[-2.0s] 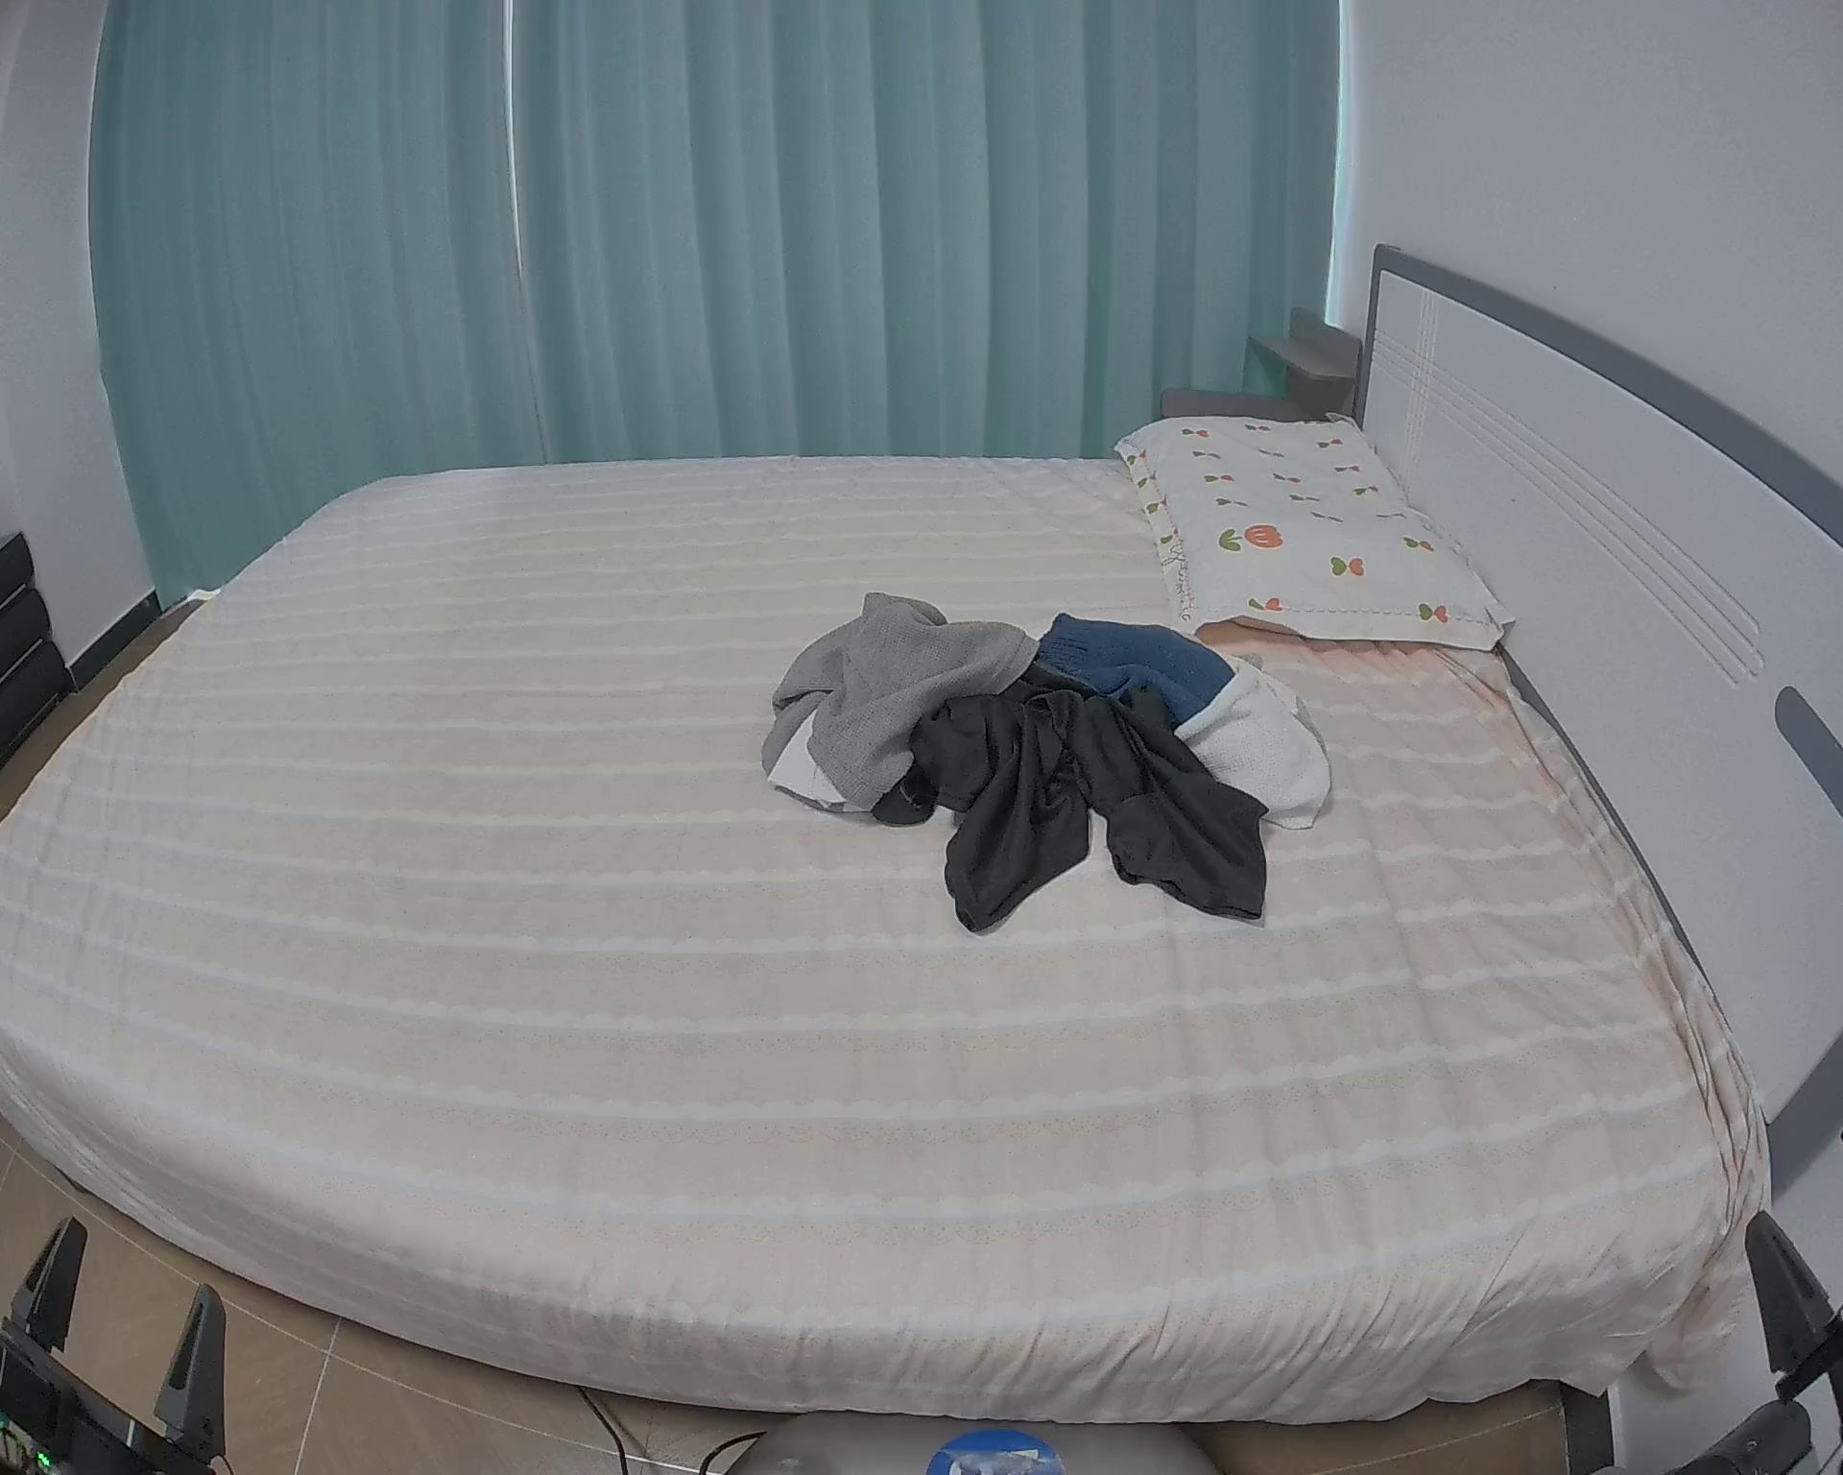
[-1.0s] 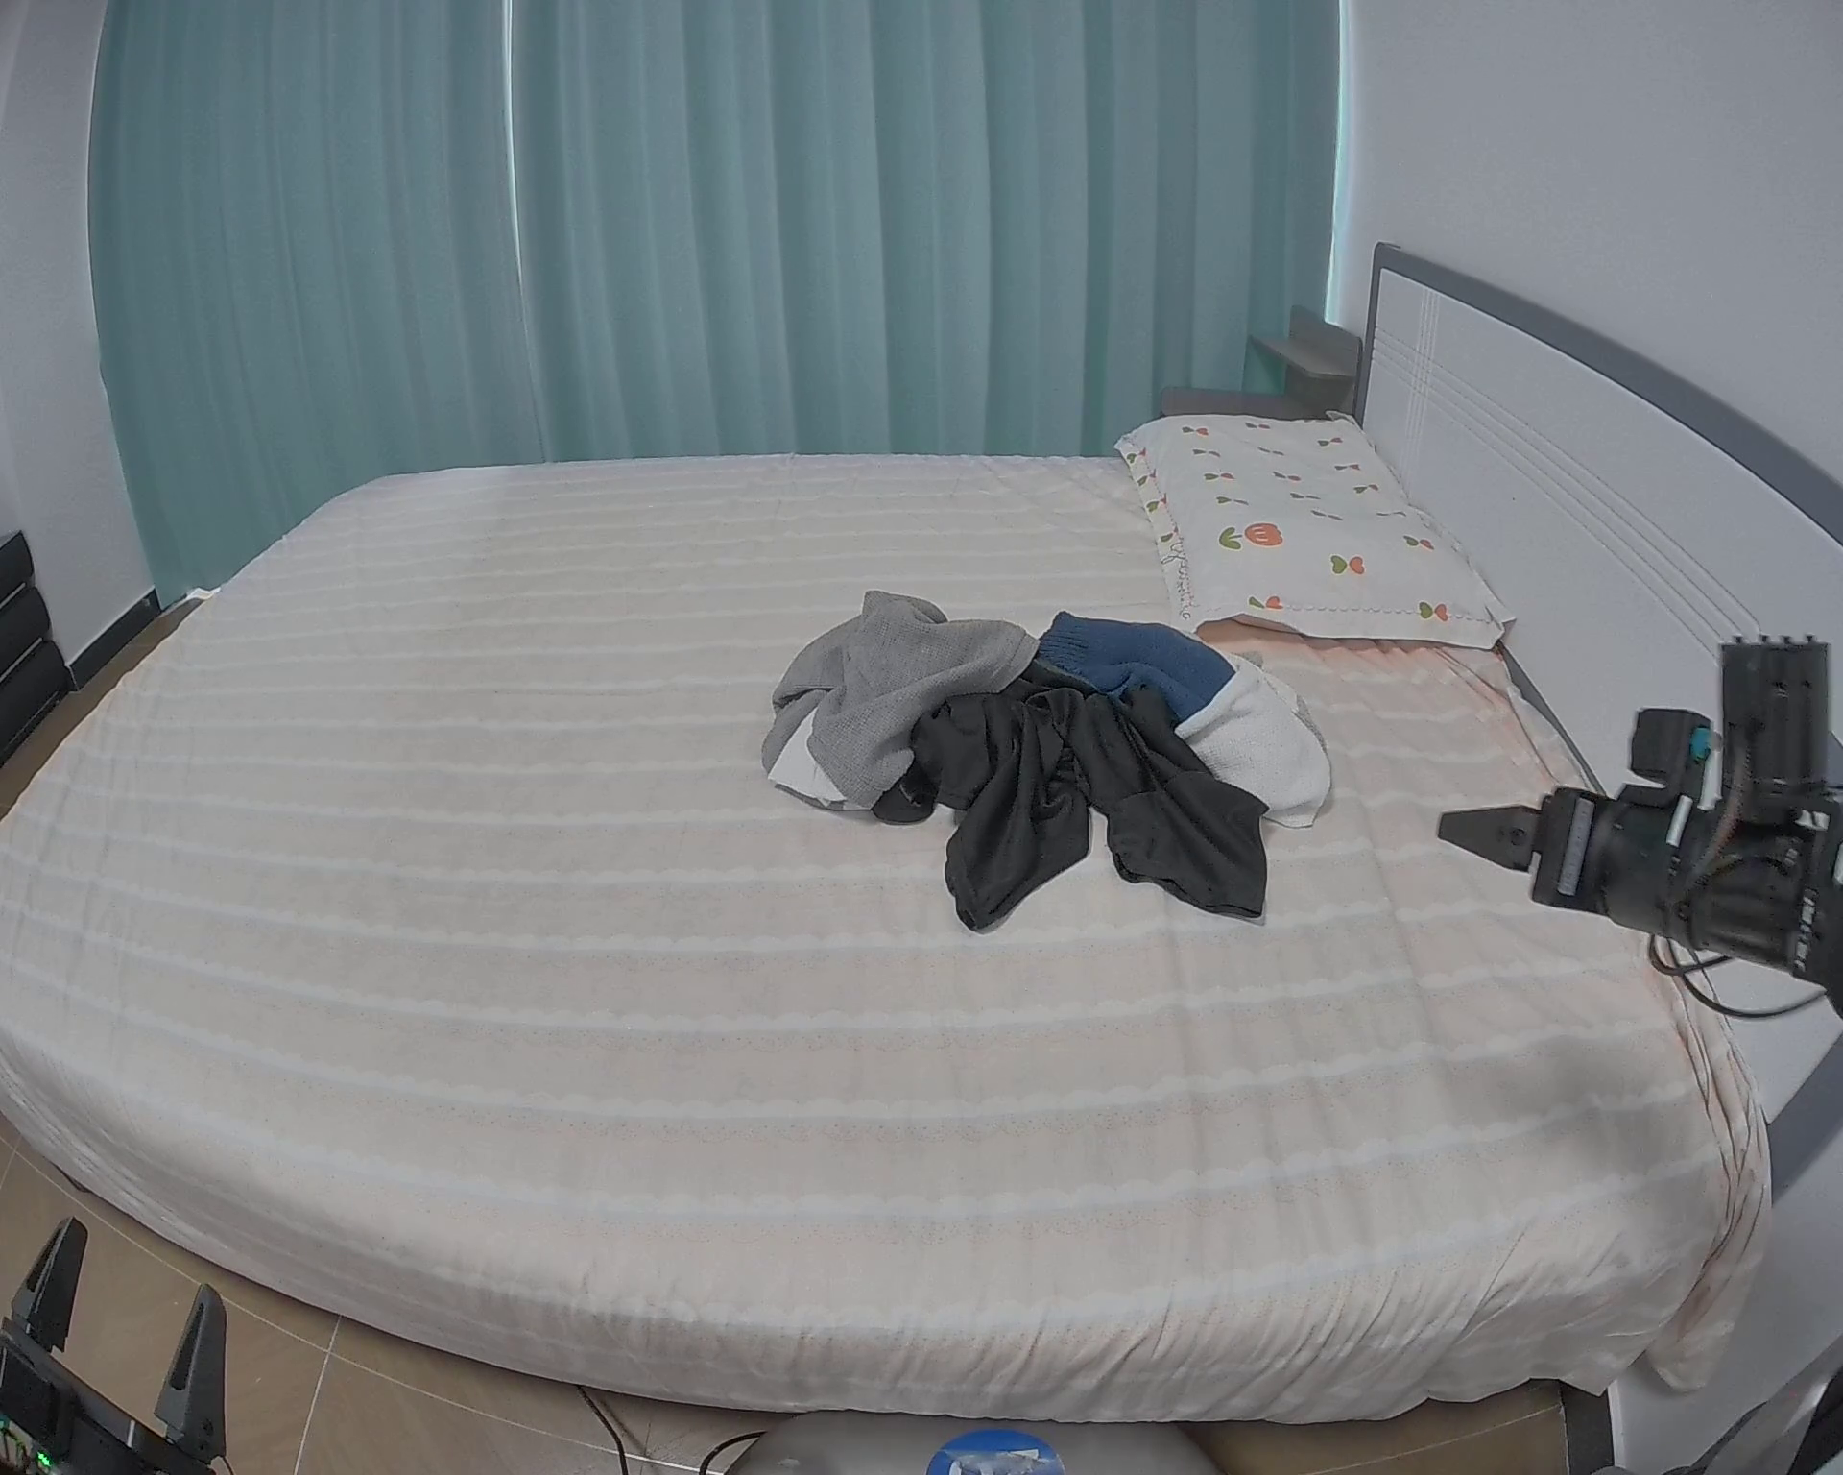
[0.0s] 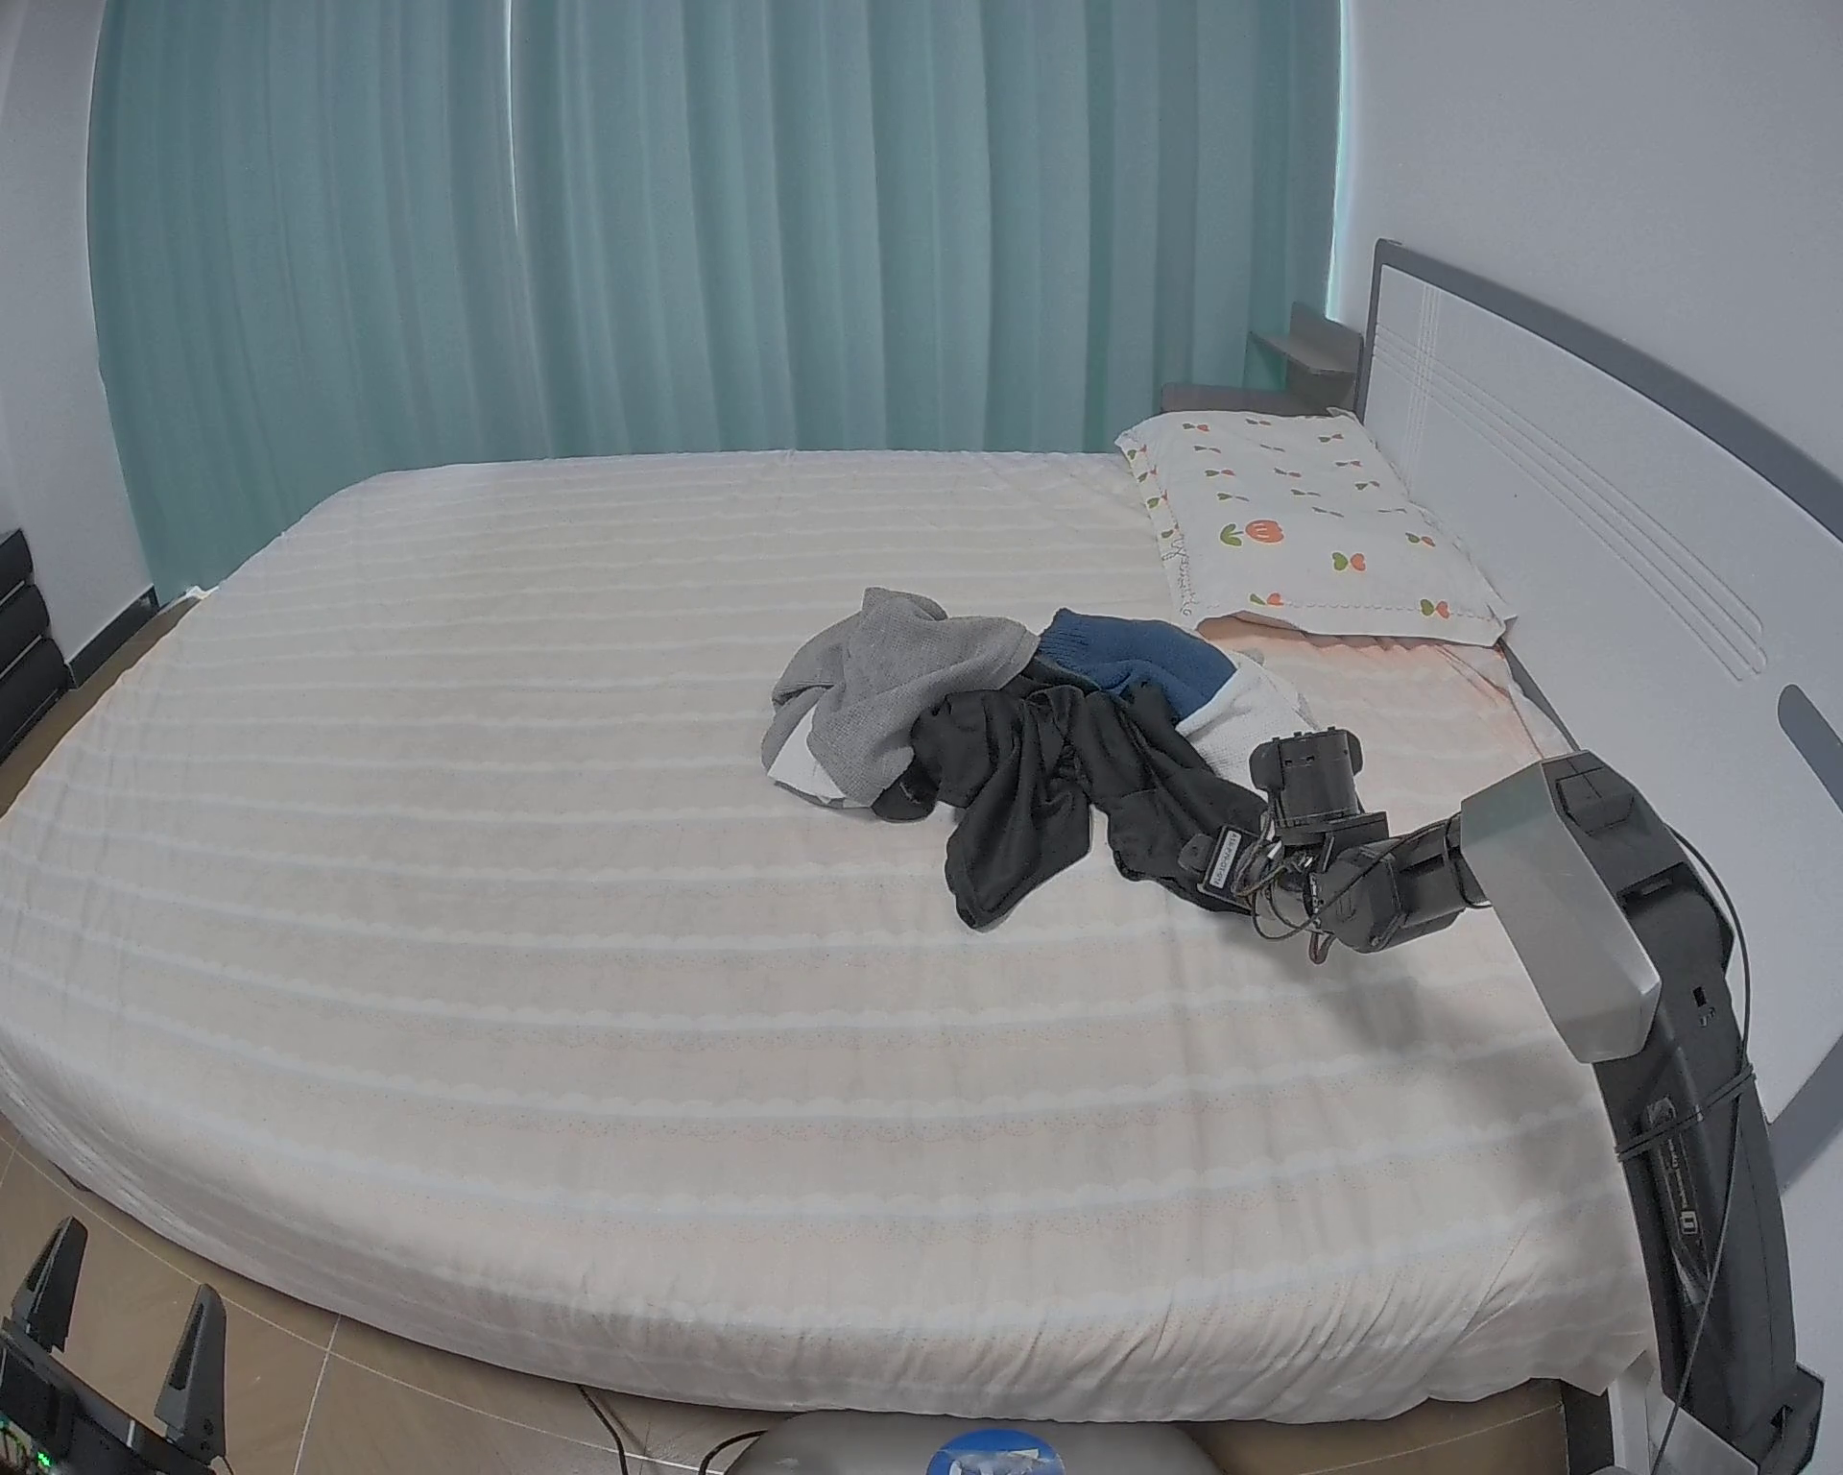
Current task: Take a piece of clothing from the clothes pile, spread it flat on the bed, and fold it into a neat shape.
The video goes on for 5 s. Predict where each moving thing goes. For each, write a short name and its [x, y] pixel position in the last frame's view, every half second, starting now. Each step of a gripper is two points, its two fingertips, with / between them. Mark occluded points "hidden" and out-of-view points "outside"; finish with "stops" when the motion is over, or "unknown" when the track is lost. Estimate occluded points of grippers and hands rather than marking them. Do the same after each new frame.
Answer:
black T-shirt: [1083, 789] [1083, 789] [1085, 789] [1110, 808] [1152, 839] [1193, 869] [1201, 895] [1192, 908] [1198, 900] [1215, 879] [1244, 873]
robot's left gripper: [84, 1226]/[212, 1292] [84, 1226]/[212, 1293] [84, 1226]/[212, 1292] [84, 1226]/[212, 1292] [84, 1226]/[213, 1293] [89, 1223]/[218, 1298] [69, 1051]/[187, 1136] [372, 996]/[521, 1076] [715, 964]/[881, 1005] [899, 973]/[1057, 1005] [897, 948]/[1047, 969]
robot's right gripper: [1193, 846]/[1289, 885] [1183, 857]/[1266, 891] [1209, 849]/[1216, 852] [1215, 904]/[1222, 907] [1250, 901]/[1256, 905] [1372, 730]/[1376, 734] [1366, 744]/[1369, 747] [1337, 792]/[1341, 794] [1360, 727]/[1364, 730] [1357, 696]/[1360, 698] [1410, 651]/[1411, 653]

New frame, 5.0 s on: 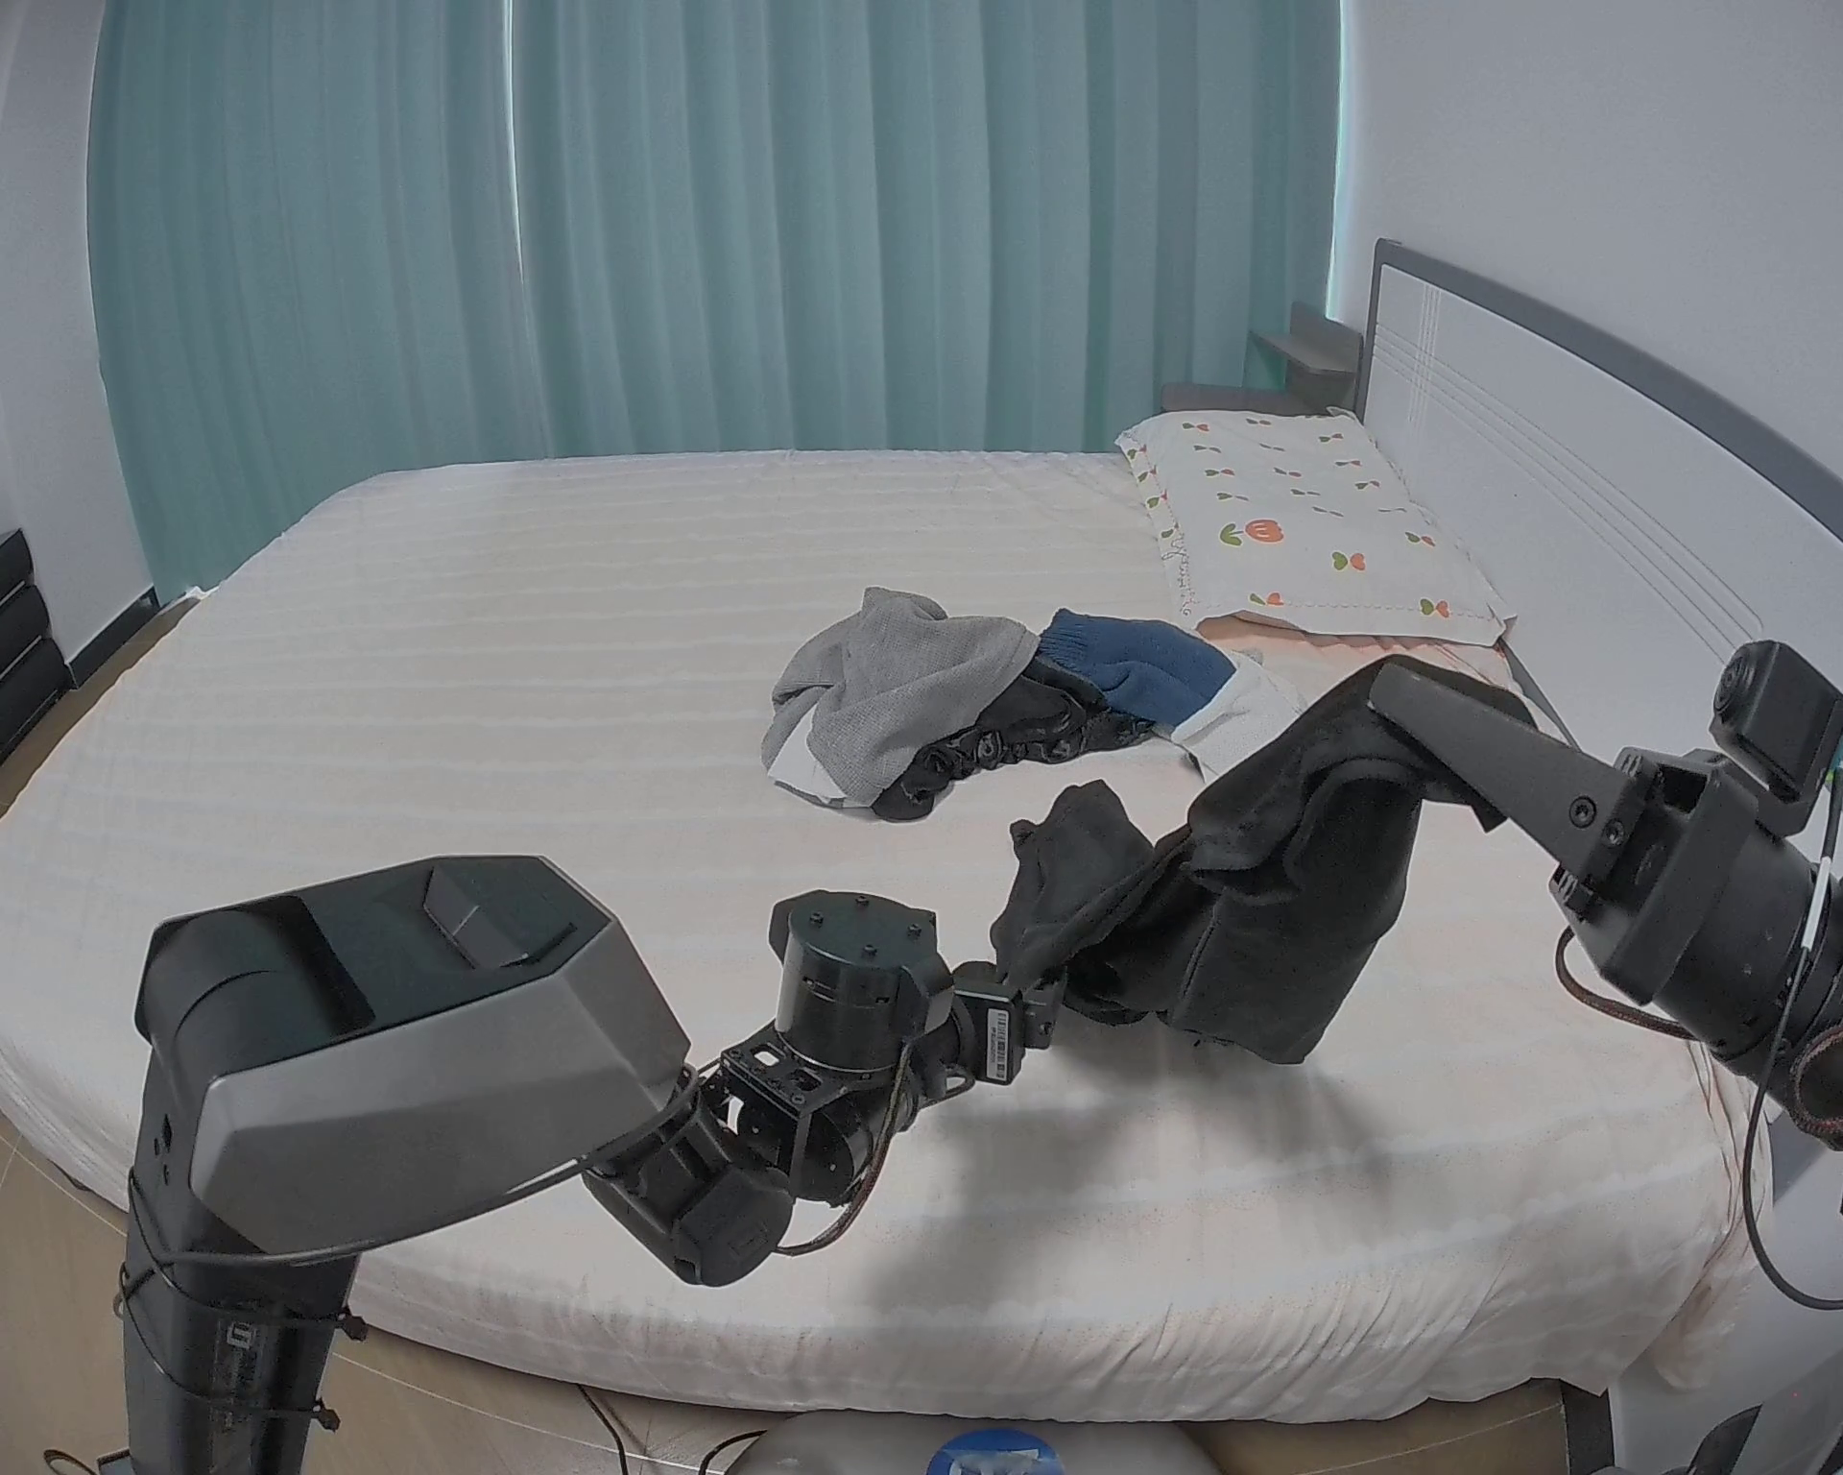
black T-shirt: [1244, 873] [1253, 873] [1209, 876] [1156, 879] [1070, 906] [1025, 1017] [996, 1020] [996, 1011] [1020, 985] stops
robot's left gripper: [897, 948]/[1047, 969] [911, 911]/[1048, 916] [932, 912]/[941, 911] [838, 727]/[849, 723] [700, 833]/[711, 828] [666, 989]/[676, 984] [655, 1044]/[664, 1039] [648, 996]/[656, 989] [634, 948]/[641, 941] [619, 931]/[627, 923] [616, 927]/[623, 919]
robot's right gripper: [1410, 651]/[1411, 653] [1425, 634]/[1425, 636] [1412, 649]/[1414, 652] [1436, 487]/[1440, 493] [1393, 639]/[1398, 644] [1348, 808]/[1354, 812] [1342, 830]/[1348, 834] [1340, 839]/[1346, 843] [1361, 784]/[1367, 789] [1345, 768]/[1351, 773] [1352, 753]/[1358, 759]

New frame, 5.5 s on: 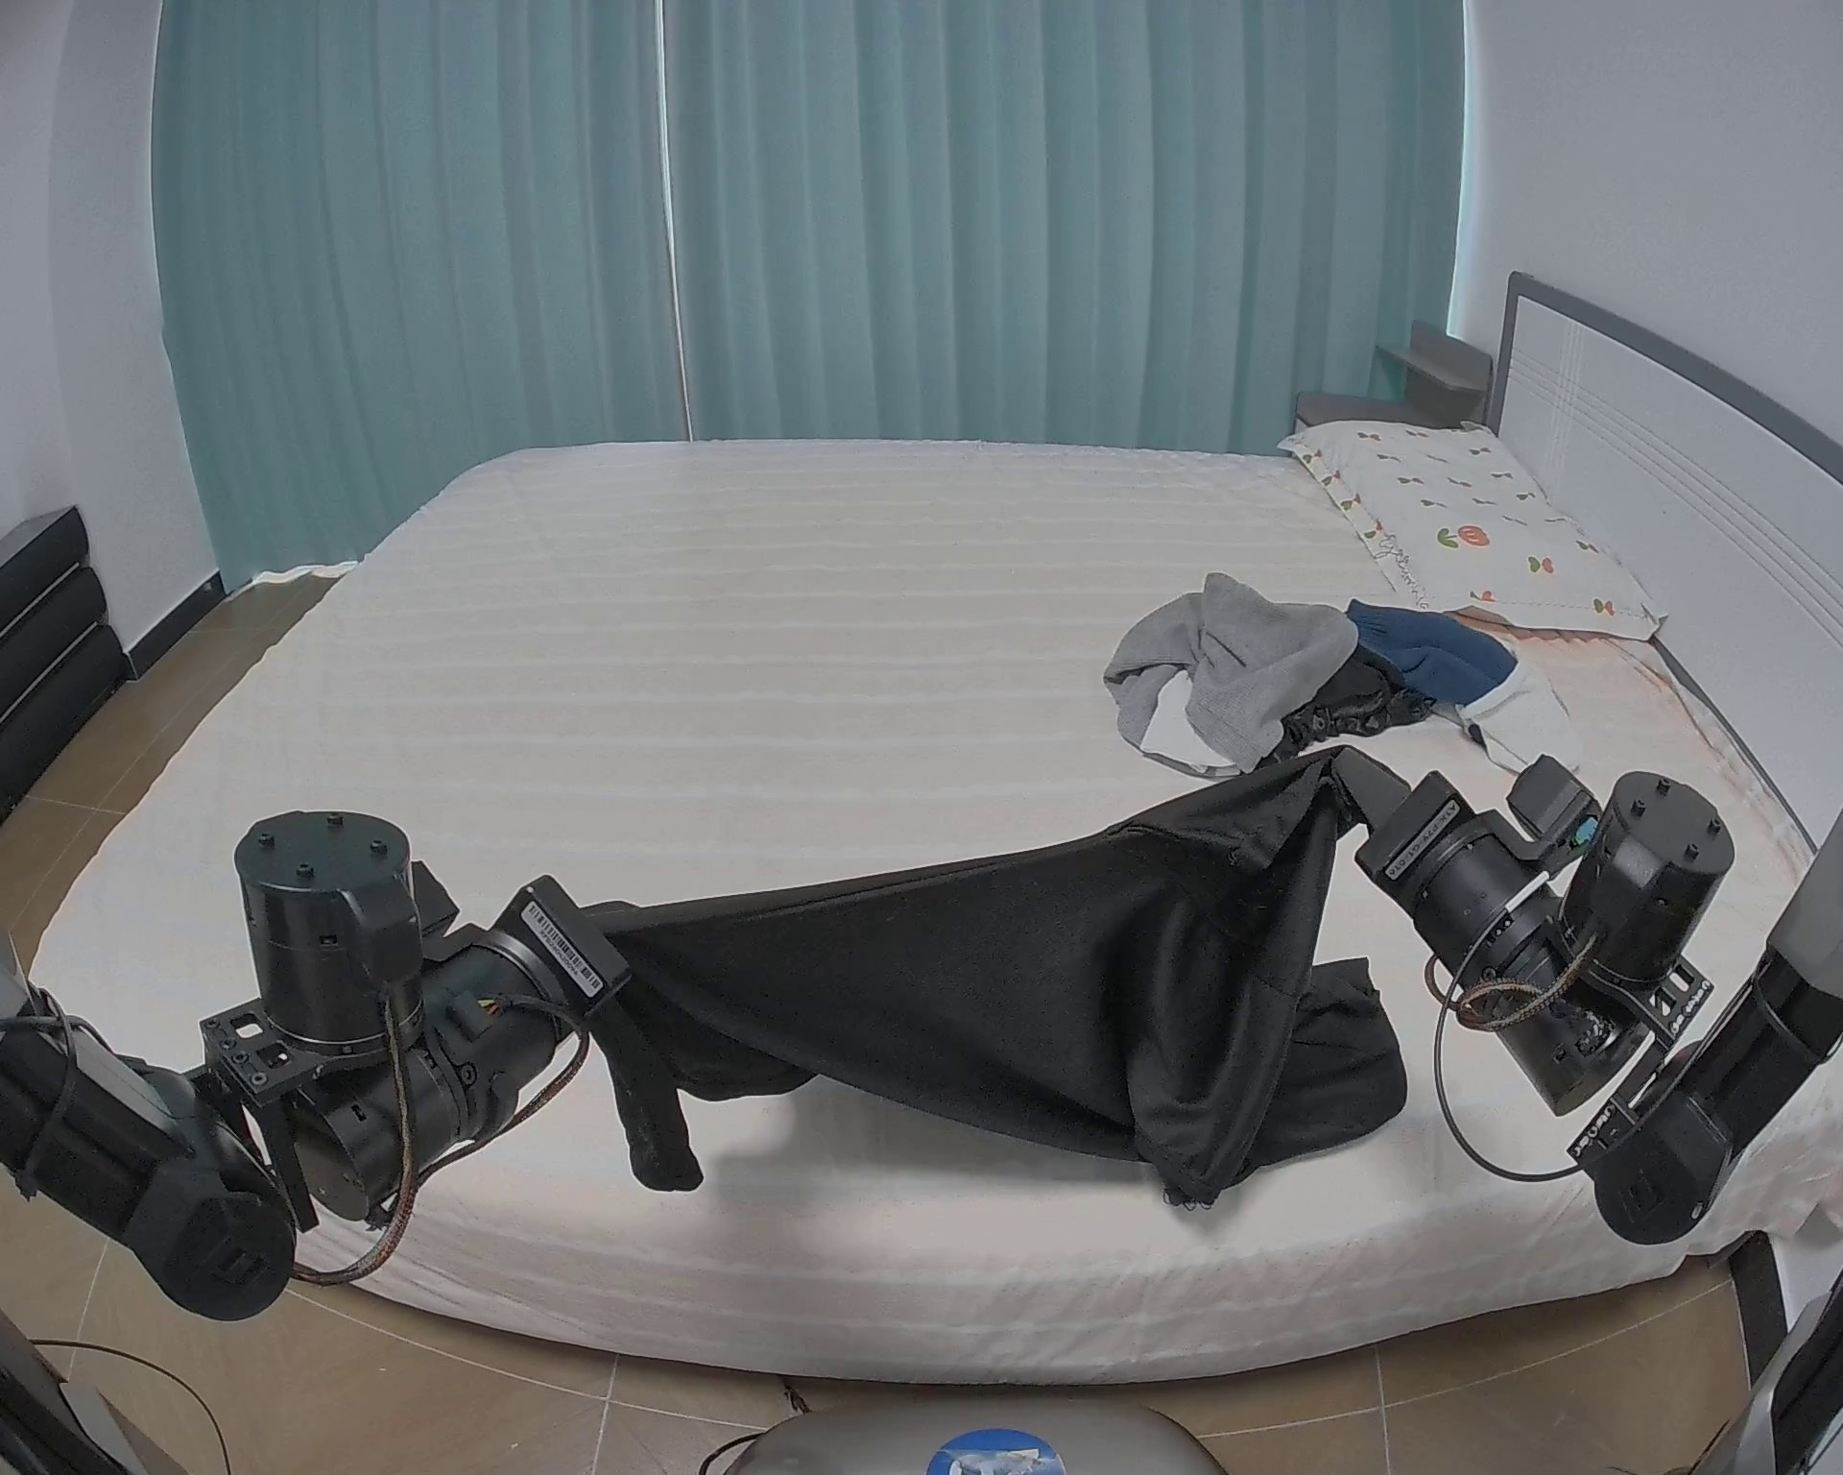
black T-shirt: [1037, 985] [1040, 996] [1046, 1011] [1048, 968] [1074, 858] [1037, 691] [1017, 851] [996, 1011] [982, 1121] stops
robot's left gripper: [615, 928]/[622, 920] [611, 929]/[618, 920] [617, 933]/[624, 926] [617, 923]/[624, 916] [555, 822]/[564, 814] [535, 587]/[543, 577] [635, 699]/[644, 691] [707, 795]/[713, 788] [707, 921]/[756, 871] [661, 937]/[739, 849] [635, 922]/[727, 851]
robot's right gripper: [1358, 746]/[1364, 752] [1351, 751]/[1356, 757] [1355, 760]/[1361, 766] [1427, 679]/[1431, 685] [1582, 488]/[1586, 496] [1622, 172]/[1627, 183] [1418, 329]/[1426, 336] [1280, 521]/[1288, 525] [1183, 721]/[1242, 741] [1219, 764]/[1309, 811] [1264, 826]/[1348, 881]

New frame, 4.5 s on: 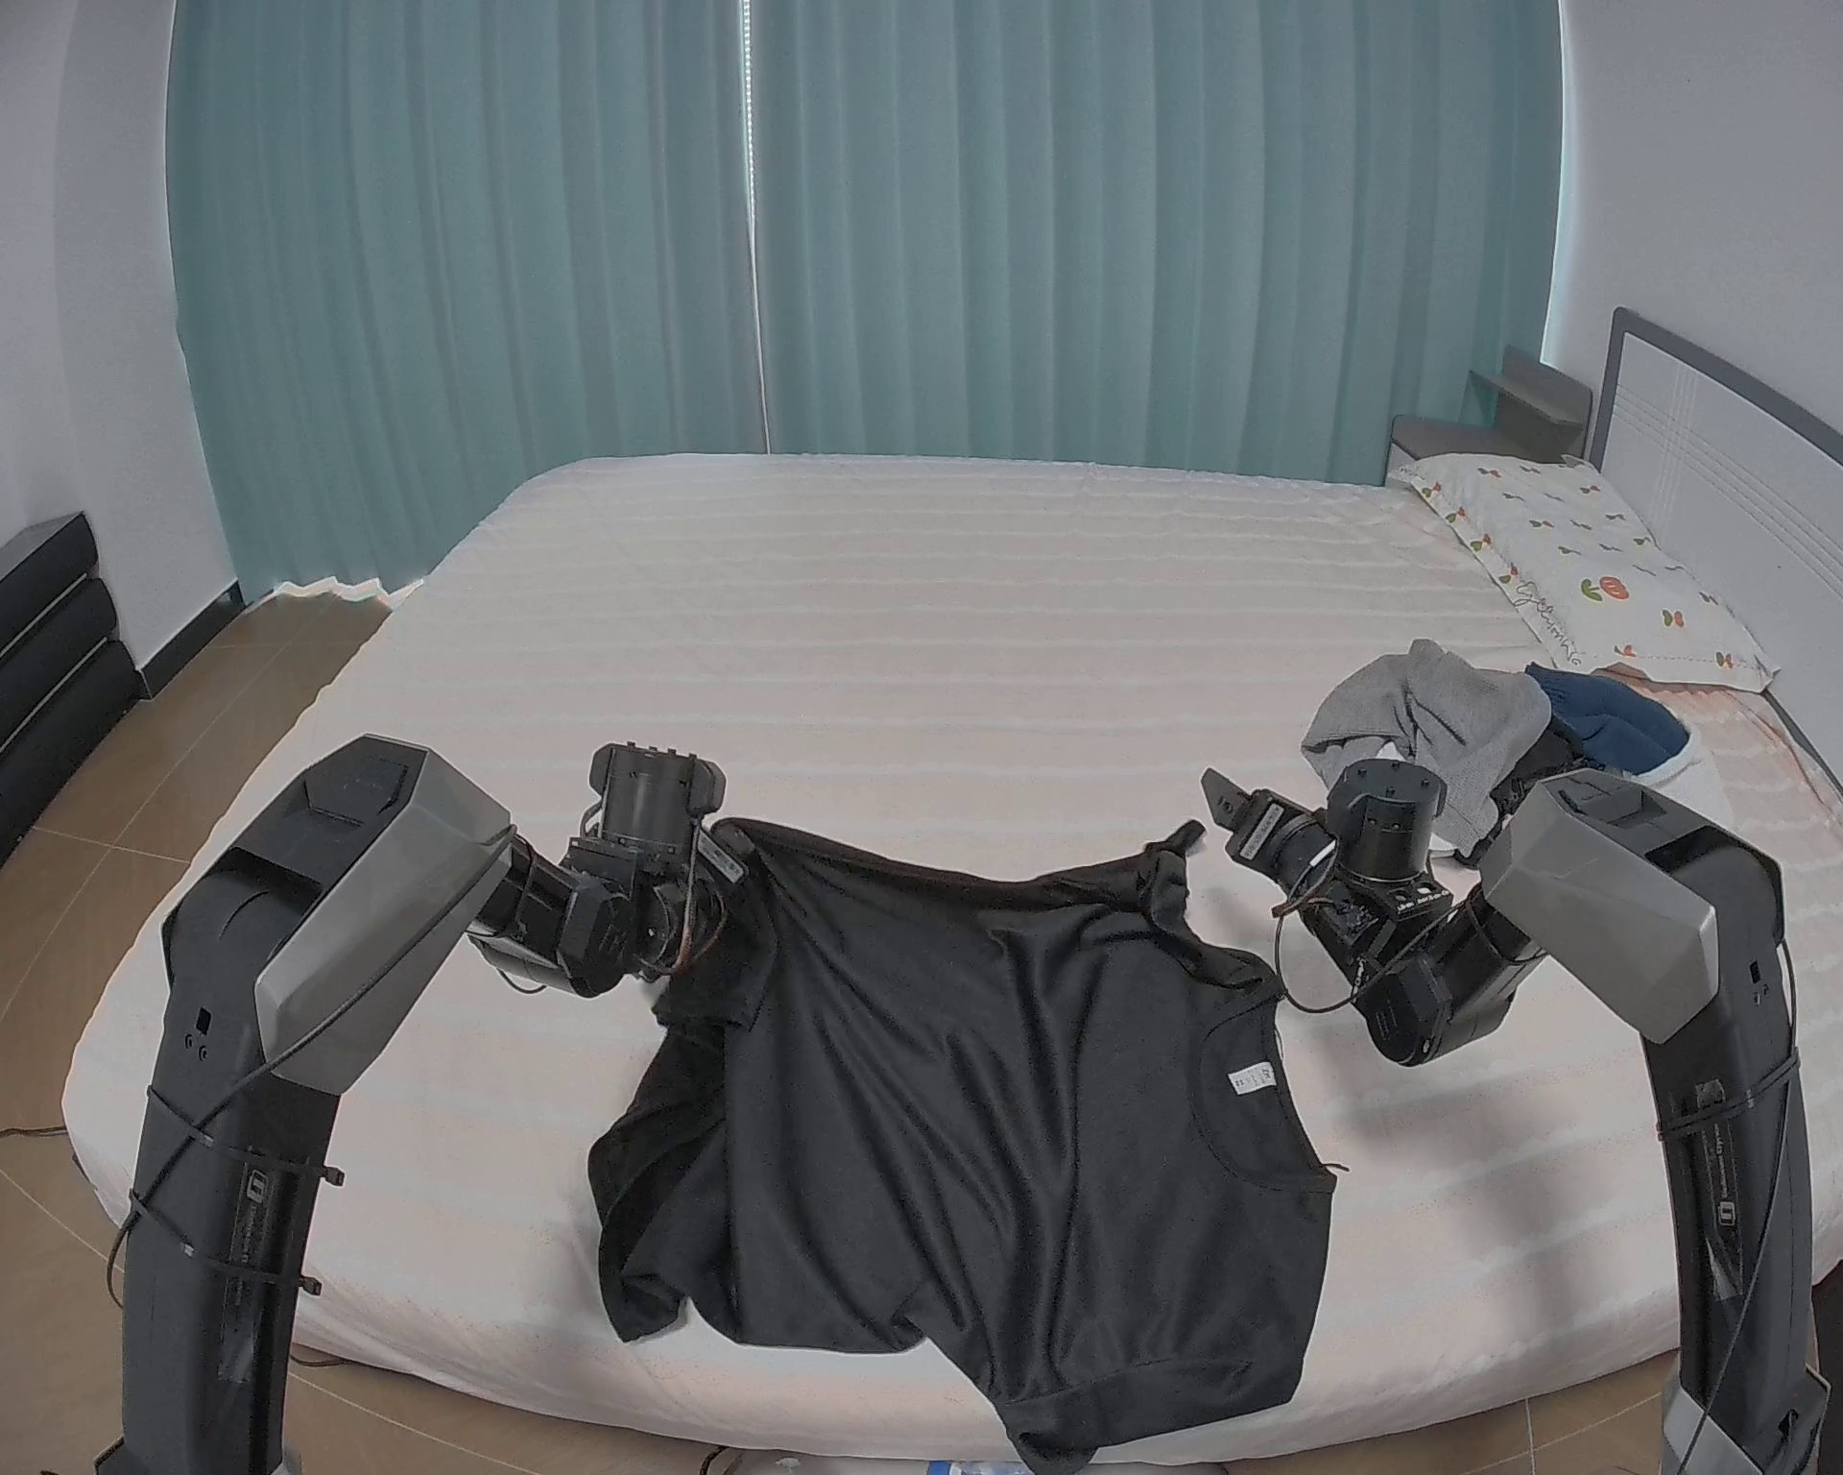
robot's left gripper: [661, 937]/[739, 849] [635, 922]/[727, 851] [631, 981]/[733, 920] [672, 1002]/[759, 914] [663, 1013]/[742, 923] [668, 996]/[744, 908] [684, 991]/[768, 915] [695, 976]/[724, 955] [671, 896]/[676, 891] [647, 876]/[692, 820] [623, 923]/[675, 826]
robot's right gripper: [1219, 764]/[1309, 811] [1264, 826]/[1348, 881] [1268, 937]/[1342, 997] [1269, 968]/[1337, 1035] [1261, 988]/[1328, 1057] [1261, 987]/[1327, 1056] [1260, 988]/[1326, 1056] [1257, 988]/[1324, 1056] [1257, 990]/[1325, 1058] [1256, 994]/[1326, 1058] [1247, 960]/[1320, 1021]

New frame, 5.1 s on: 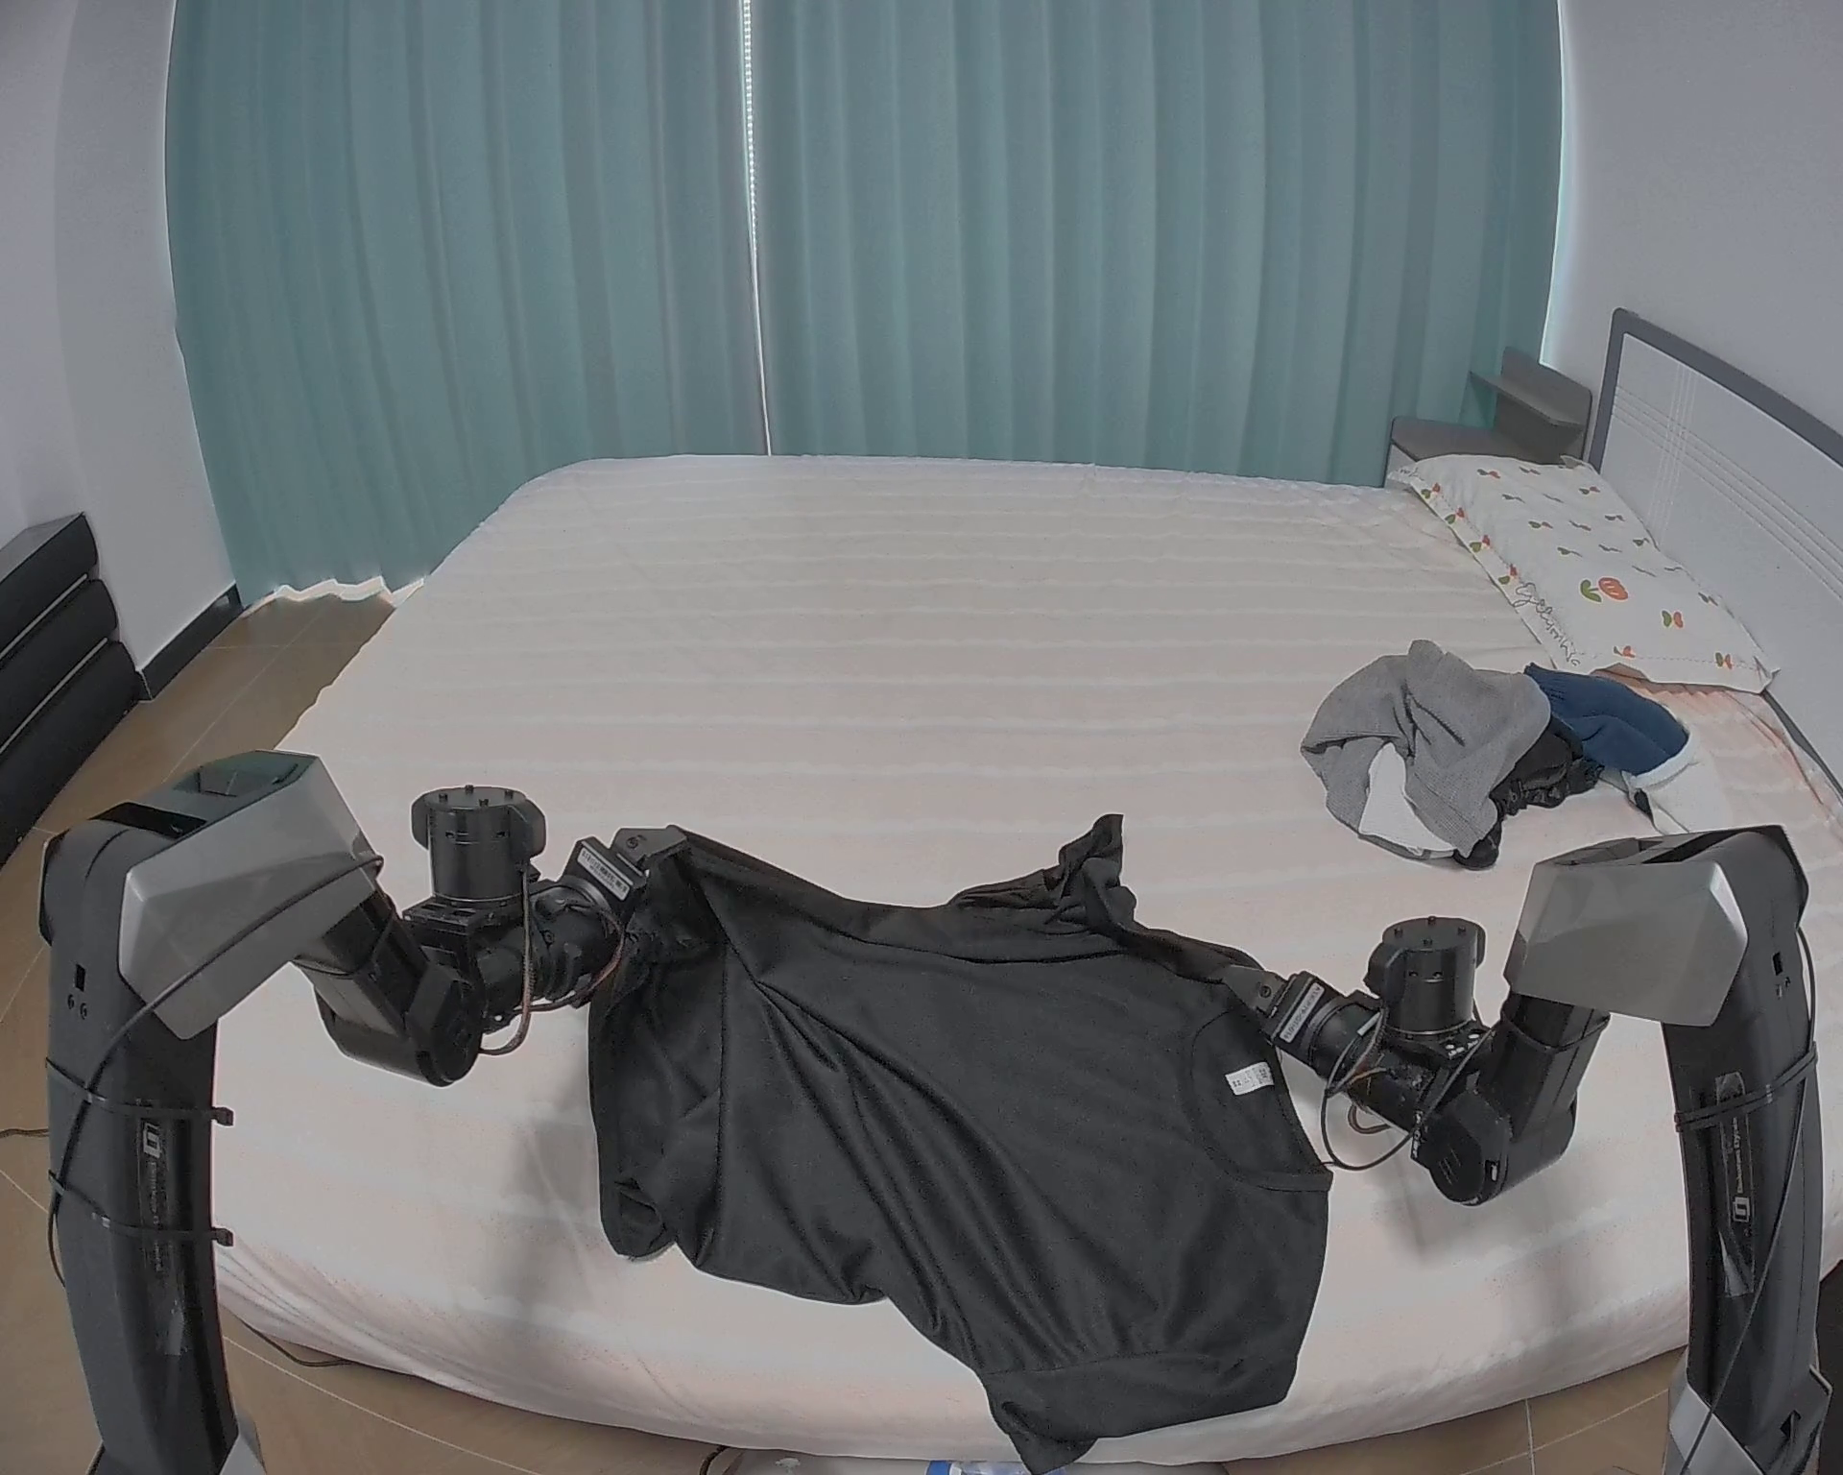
black T-shirt: [965, 1112] [962, 1118] [962, 1118] [979, 1092] [994, 1057] [994, 1060] [994, 1063] [993, 1046] [991, 1028] stops
robot's left gripper: [622, 945]/[673, 846] [592, 968]/[641, 863] [590, 969]/[639, 865] [588, 976]/[645, 879] [590, 986]/[647, 890] [590, 988]/[647, 892] [589, 996]/[650, 899] [590, 1112]/[660, 1015] [574, 1162]/[653, 1074] [581, 1185]/[670, 1107] [606, 1166]/[690, 1081]
robot's right gripper: [1237, 962]/[1318, 1016] [1192, 902]/[1283, 937] [1224, 912]/[1229, 913] [1306, 845]/[1310, 847] [1352, 805]/[1356, 808] [1369, 801]/[1373, 804] [1327, 854]/[1402, 910] [1325, 945]/[1390, 1018] [1320, 1005]/[1374, 1088] [1315, 1026]/[1370, 1107] [1308, 1022]/[1362, 1102]

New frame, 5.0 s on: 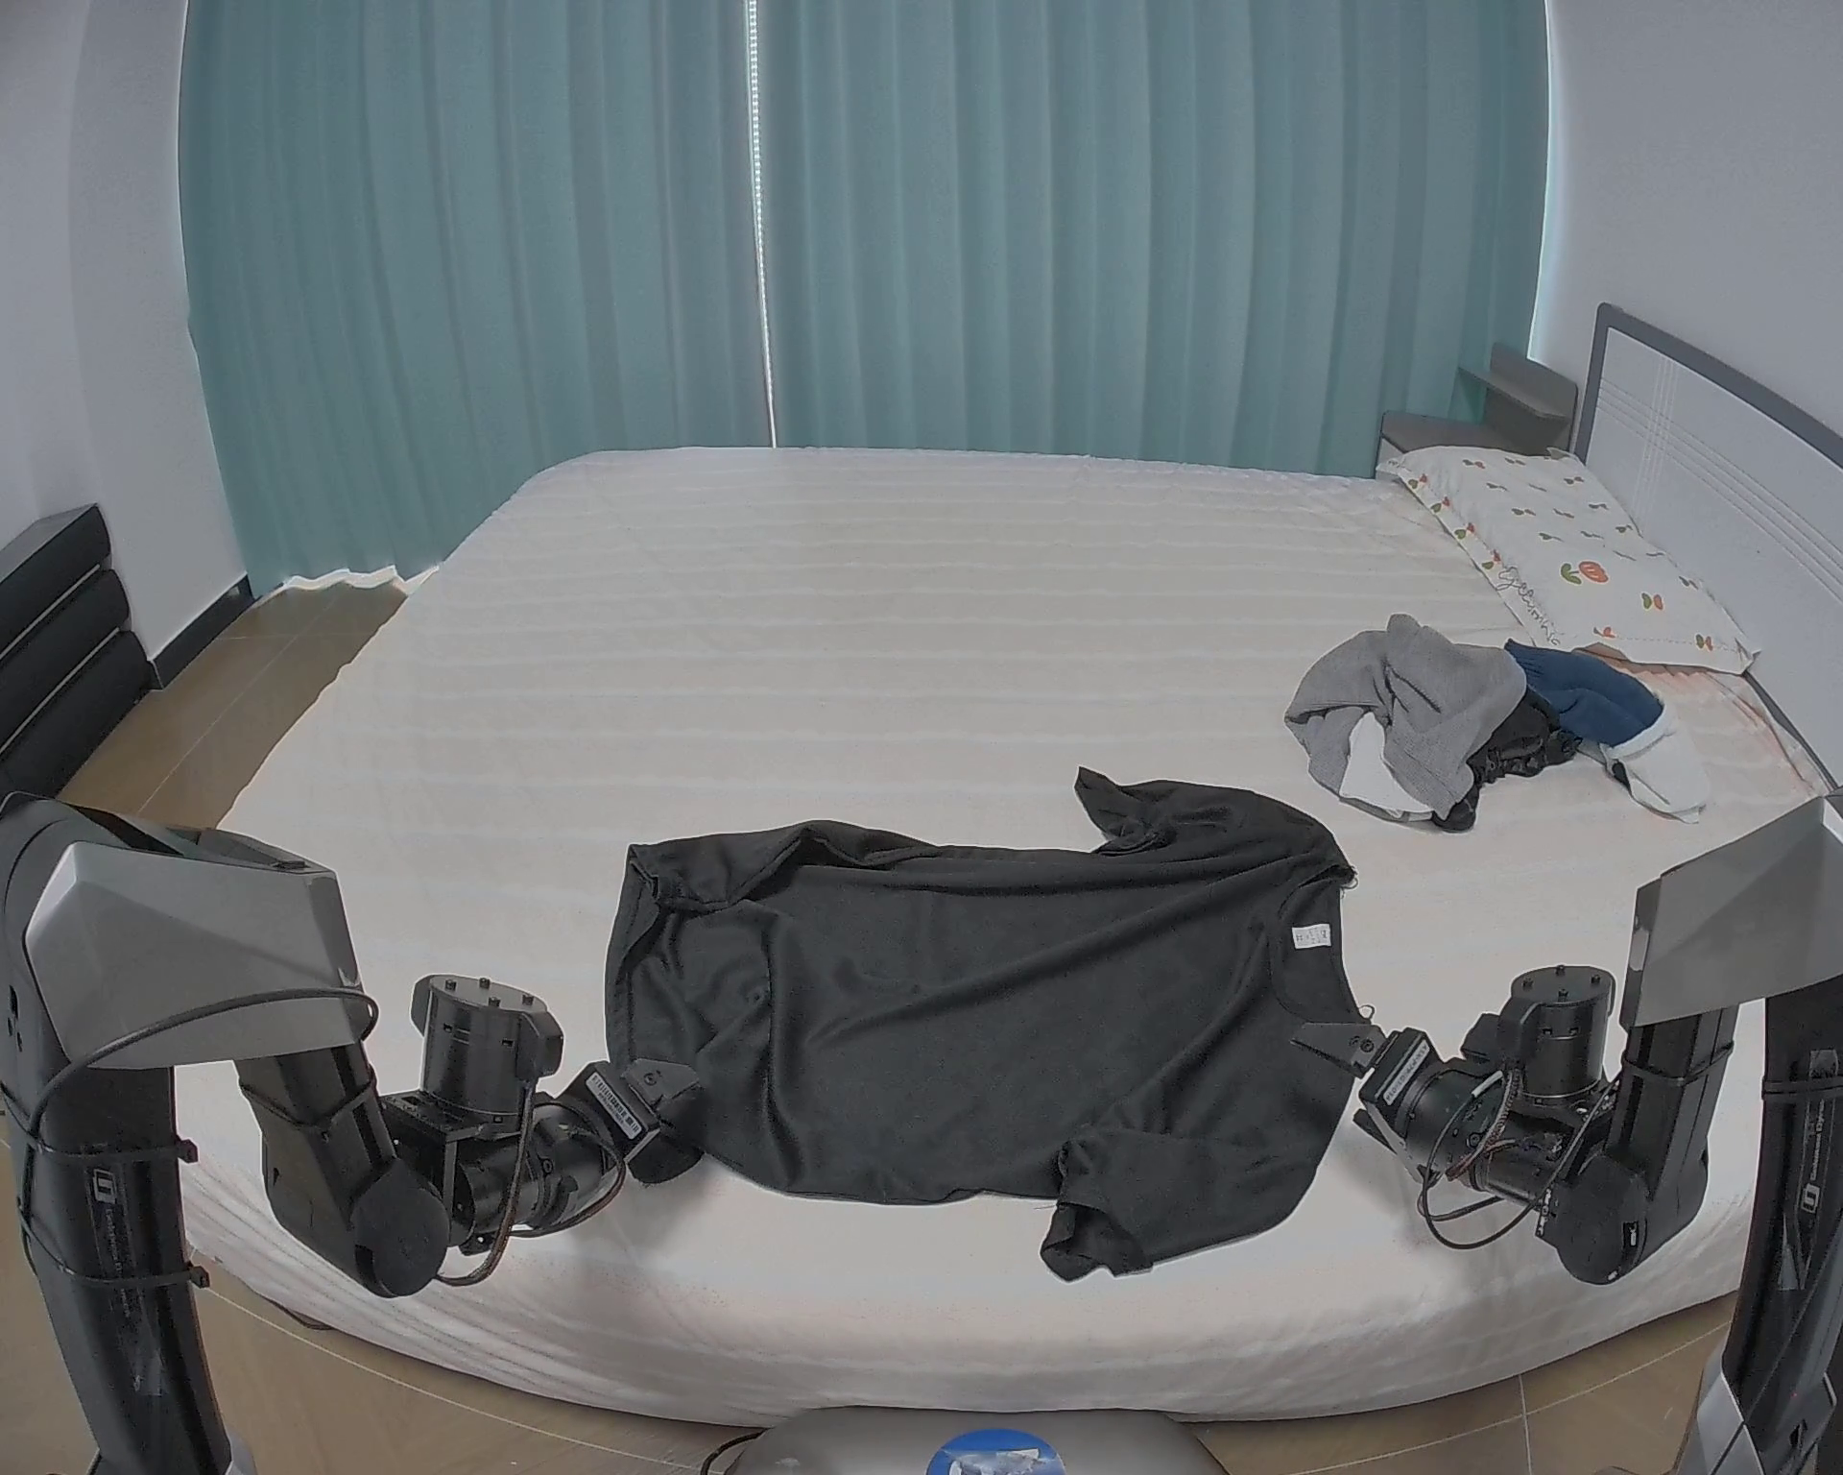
robot's left gripper: [606, 1166]/[690, 1081] [642, 1160]/[647, 1156] [579, 1125]/[585, 1122] [480, 1117]/[486, 1114] [479, 1115]/[485, 1112] [498, 1122]/[504, 1118] [501, 1128]/[507, 1125] [505, 1136]/[510, 1132] [505, 1142]/[511, 1138] [506, 1144]/[512, 1141] [510, 1162]/[515, 1159]
robot's right gripper: [1308, 1022]/[1362, 1102] [1309, 1022]/[1363, 1103] [1307, 1026]/[1363, 1105] [1301, 1041]/[1367, 1113] [1314, 1059]/[1338, 1081] [1348, 998]/[1352, 1001] [1330, 934]/[1335, 937] [1301, 919]/[1375, 980] [1250, 1054]/[1330, 1104] [1240, 1090]/[1283, 1112] [1340, 1124]/[1345, 1127]

